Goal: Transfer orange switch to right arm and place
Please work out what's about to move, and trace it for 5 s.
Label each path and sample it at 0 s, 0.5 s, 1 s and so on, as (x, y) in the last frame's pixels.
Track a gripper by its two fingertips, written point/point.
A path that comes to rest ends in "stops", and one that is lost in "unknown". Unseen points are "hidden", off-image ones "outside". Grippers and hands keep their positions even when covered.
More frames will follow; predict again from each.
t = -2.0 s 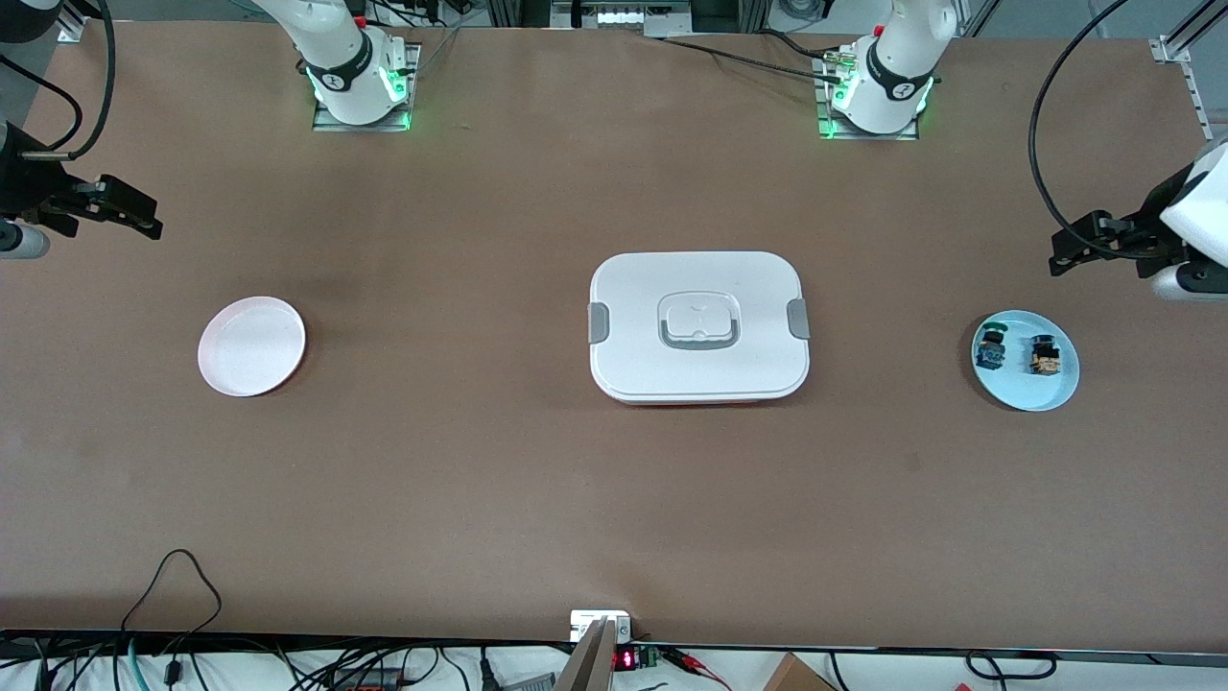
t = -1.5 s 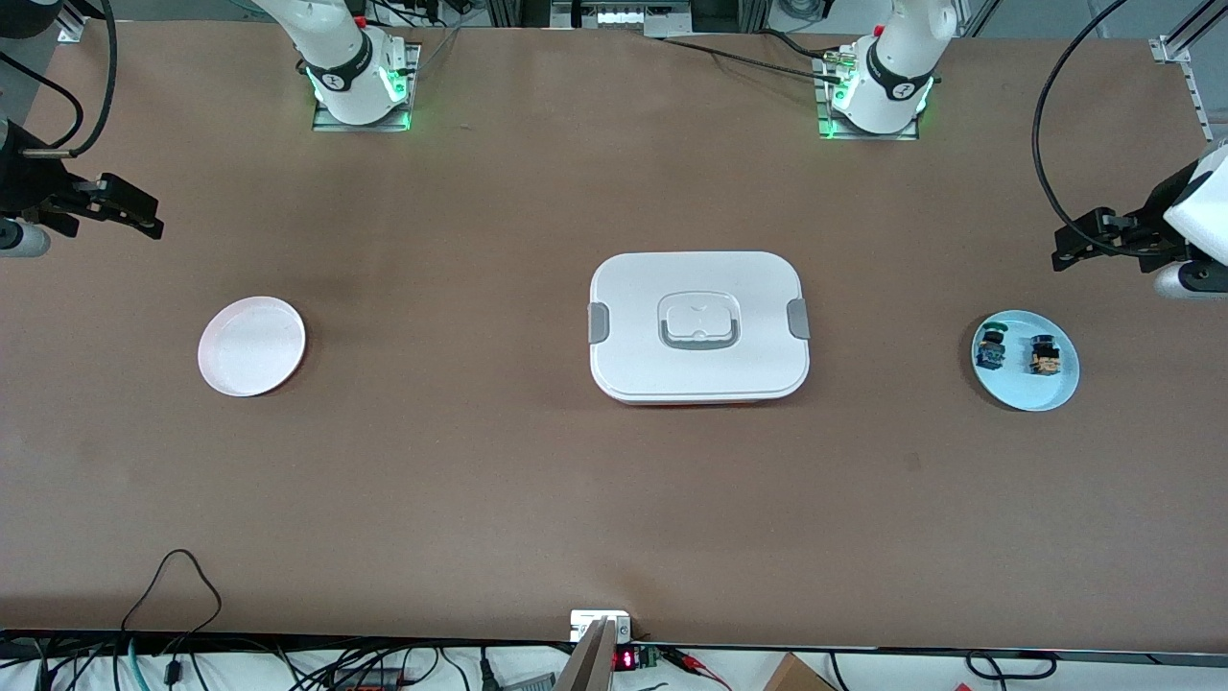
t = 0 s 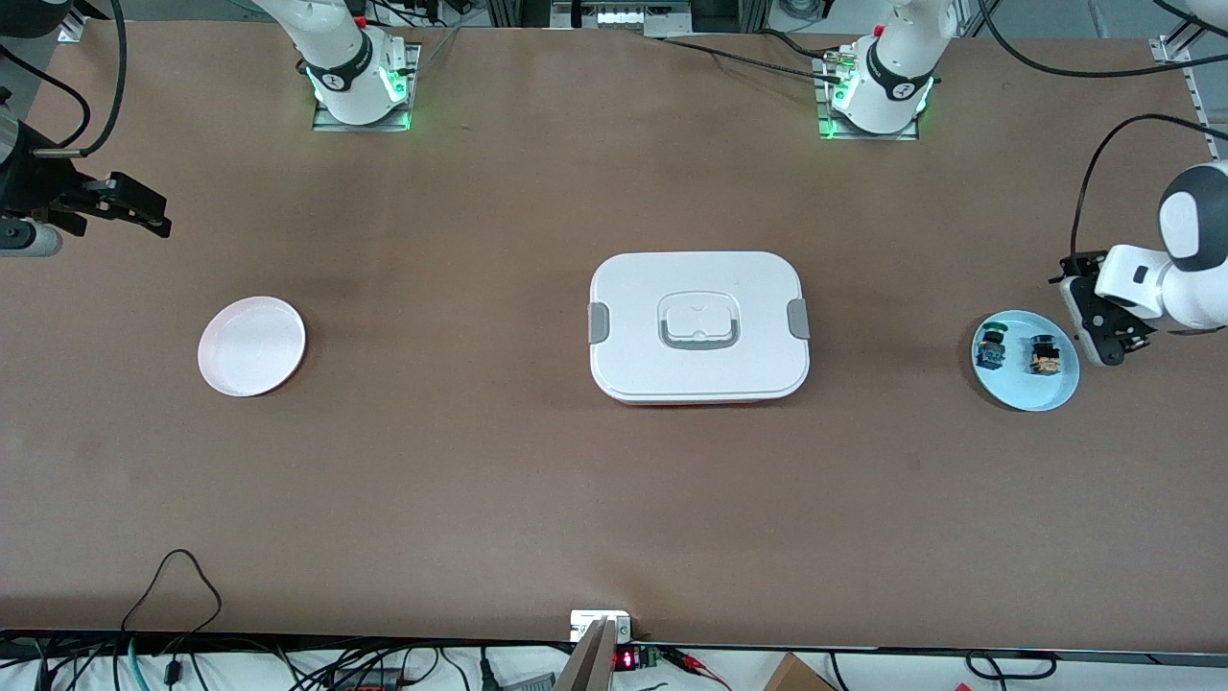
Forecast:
orange and black switch: (1044, 355) (1044, 355) (1044, 355) (1044, 355) (1044, 355) (1046, 348) (1056, 318) (1066, 289) (1020, 258) (888, 227) (763, 203)
robot's left gripper: (1055, 281)/(1079, 332) (1059, 323)/(1067, 374) (1055, 329)/(1059, 376) (1045, 328)/(1048, 375) (1042, 330)/(1044, 373) (1045, 346)/(1046, 381) (1098, 320)/(1104, 363) (1119, 272)/(1138, 321) (1006, 234)/(1021, 287) (884, 202)/(876, 263) (765, 163)/(757, 234)
robot's right gripper: (86, 229)/(163, 231) (86, 228)/(163, 230) (89, 222)/(165, 224) (90, 221)/(167, 223) (90, 220)/(166, 223) (91, 223)/(167, 226) (94, 224)/(170, 225) (104, 225)/(175, 226) (117, 230)/(187, 230) (209, 221)/(256, 209) (300, 204)/(321, 181)

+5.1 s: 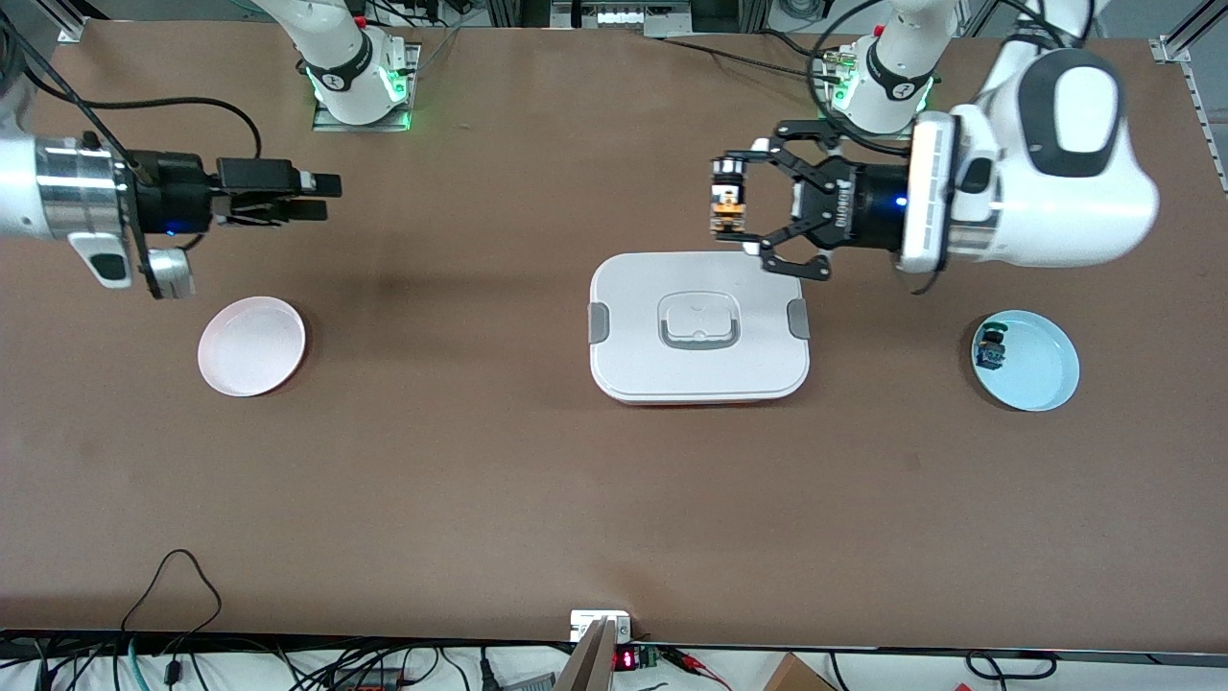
orange and black switch: (727, 198) (692, 195) stops
robot's left gripper: (722, 159)/(717, 230) (684, 166)/(680, 227) stops
robot's right gripper: (330, 210)/(343, 187) (403, 205)/(399, 184) (514, 194)/(511, 178) (605, 195)/(613, 166) (645, 200)/(652, 161) (651, 207)/(657, 166) (665, 220)/(670, 179) (674, 215)/(678, 175) (680, 214)/(686, 174) (684, 213)/(690, 177) (695, 203)/(698, 183)

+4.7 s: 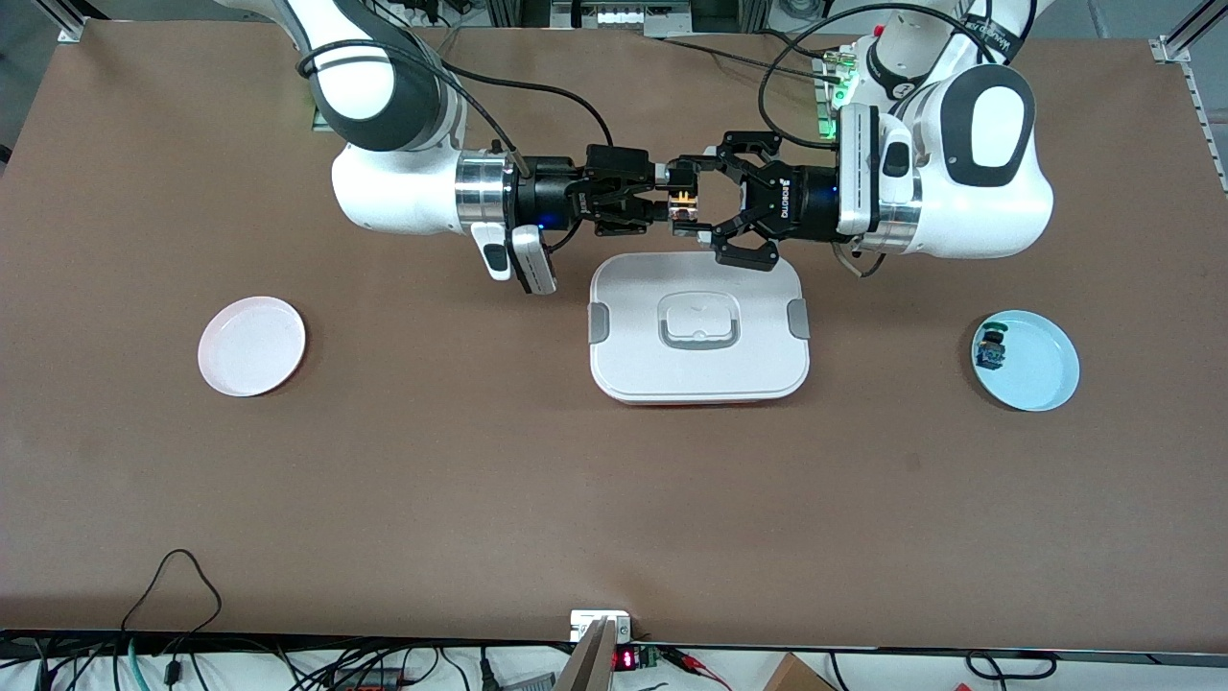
orange and black switch: (683, 198) (683, 198) (683, 197) (670, 199) (589, 220) (508, 241) (428, 248) (367, 243) (305, 251) (242, 277) (205, 309)
robot's left gripper: (676, 166)/(673, 225) (677, 167)/(674, 226) (685, 158)/(681, 235) (760, 164)/(755, 246) (848, 167)/(839, 248) (869, 154)/(859, 234) (927, 201)/(917, 273) (972, 241)/(978, 314) (1056, 283)/(1102, 349) (1117, 287)/(1195, 339) (1123, 260)/(1210, 295)
robot's right gripper: (692, 207)/(696, 181) (695, 203)/(698, 183) (696, 203)/(698, 183) (694, 203)/(696, 182) (641, 231)/(643, 209) (522, 260)/(520, 239) (438, 255)/(437, 236) (374, 245)/(379, 226) (301, 253)/(311, 234) (231, 286)/(241, 264) (197, 319)/(204, 296)

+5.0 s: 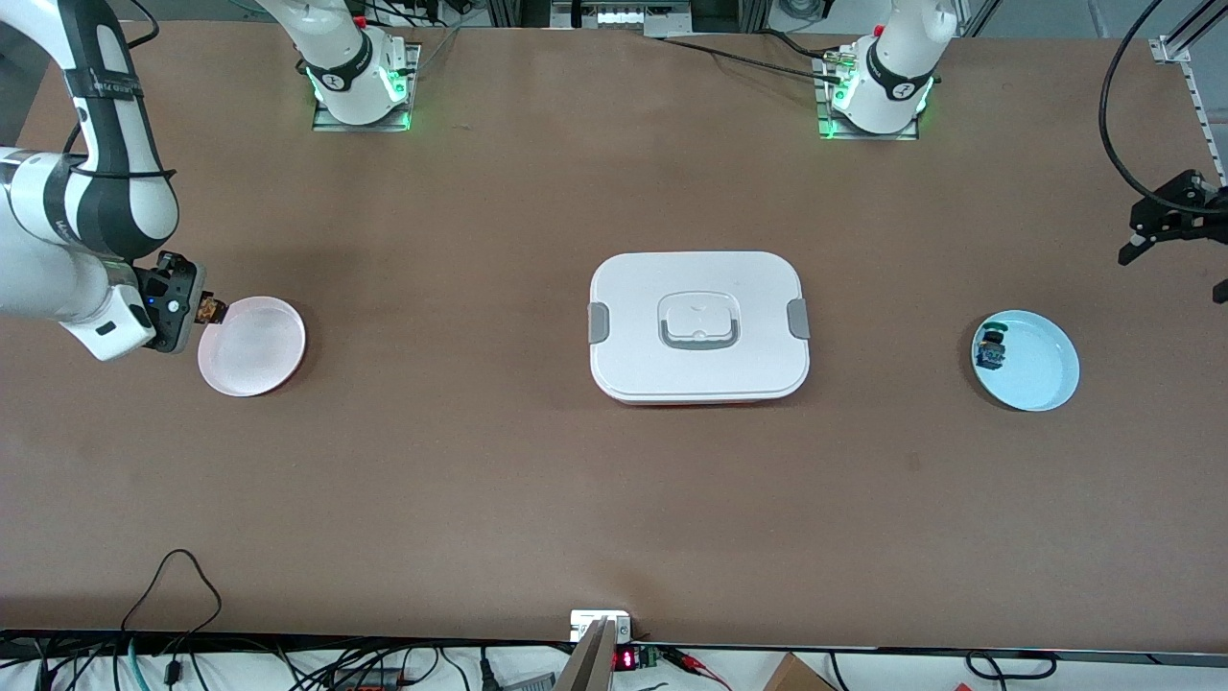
orange and black switch: (205, 309) (220, 326) (229, 331) (238, 335) (247, 340) stops
robot's left gripper: (1123, 260)/(1210, 296) (1071, 241)/(1156, 254) (1051, 246)/(1131, 255) (1036, 247)/(1113, 253) (1042, 247)/(1120, 251) (1047, 251)/(1127, 254) (1067, 253)/(1147, 253) stops
robot's right gripper: (197, 319)/(204, 296) (213, 338)/(218, 316) (233, 350)/(236, 329) (244, 353)/(246, 332) (245, 352)/(246, 331) (243, 358)/(244, 329) (217, 371)/(226, 323) (157, 379)/(178, 324) (135, 359)/(182, 306) (161, 317)/(219, 287) (169, 285)/(232, 271)

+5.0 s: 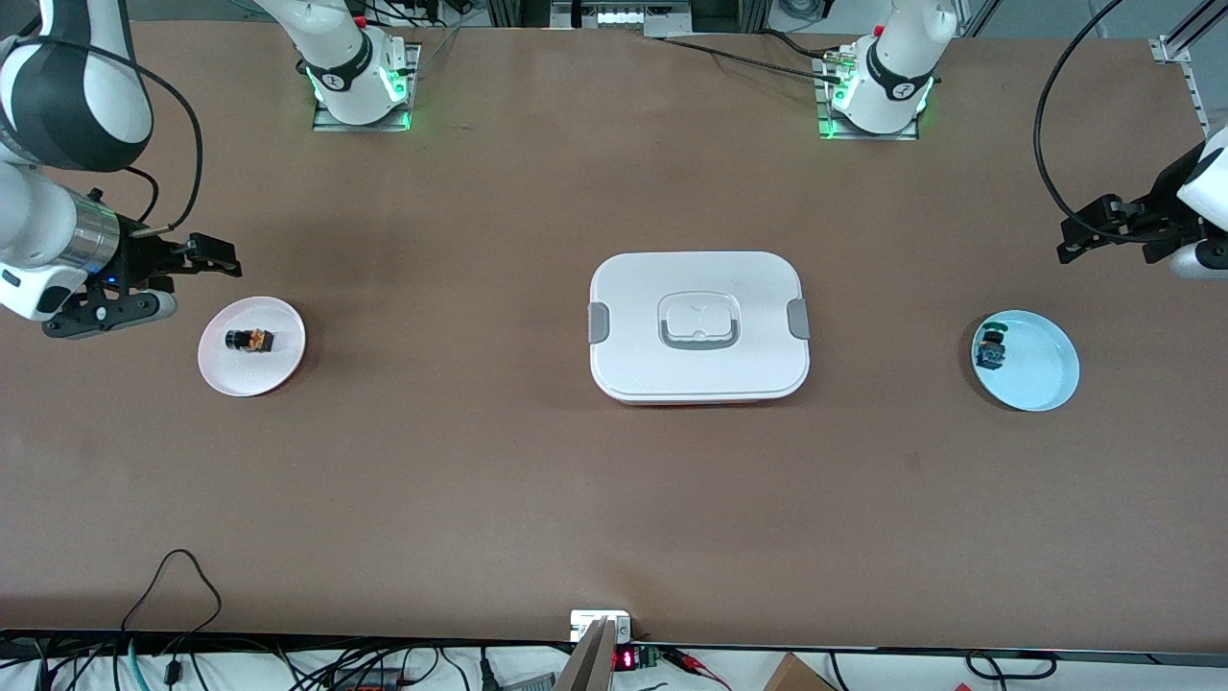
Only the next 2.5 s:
robot's right gripper: (170, 285)/(233, 271) (113, 286)/(186, 281) (53, 235)/(135, 237) (81, 238)/(157, 241) (63, 222)/(141, 226) (71, 236)/(148, 239)

